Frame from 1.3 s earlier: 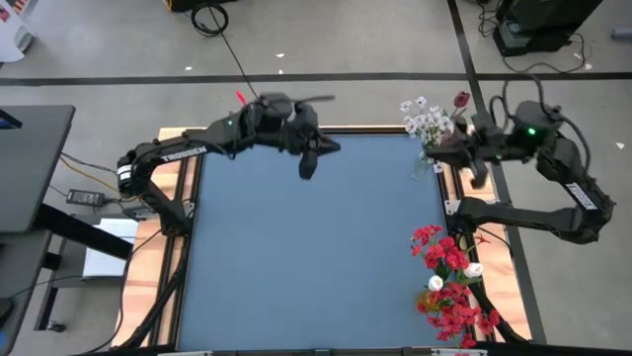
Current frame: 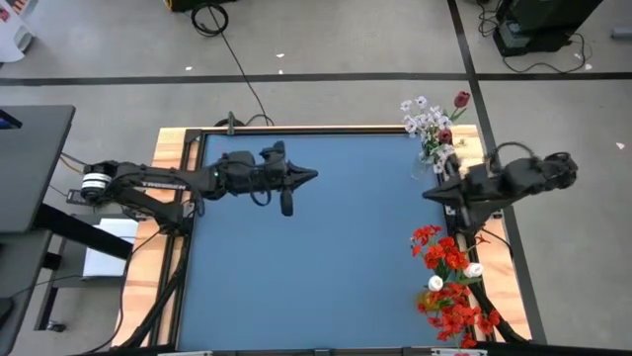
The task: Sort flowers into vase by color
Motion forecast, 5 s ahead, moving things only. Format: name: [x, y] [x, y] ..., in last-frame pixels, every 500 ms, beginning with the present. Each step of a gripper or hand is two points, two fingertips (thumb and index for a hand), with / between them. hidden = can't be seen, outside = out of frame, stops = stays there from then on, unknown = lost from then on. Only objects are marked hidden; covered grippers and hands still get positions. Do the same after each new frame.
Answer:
robot's left gripper: [318, 173]/[318, 173] [313, 183]/[313, 183] [302, 192]/[302, 193] [298, 191]/[298, 191] [290, 202]/[290, 202] [268, 205]/[268, 205] [253, 217]/[253, 217] [246, 217]/[246, 217] stops
robot's right gripper: [420, 197]/[420, 197] [433, 194]/[433, 194] [413, 201]/[413, 201] [401, 199]/[401, 199] [397, 200]/[397, 200] stops

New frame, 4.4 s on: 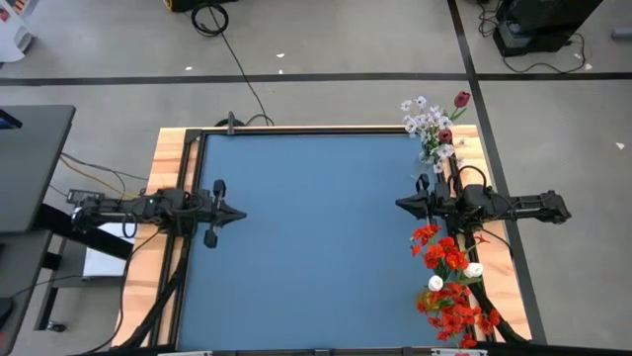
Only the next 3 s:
human hand: outside outside outside outside outside [0, 335]/[3, 325] [0, 310]/[5, 300]

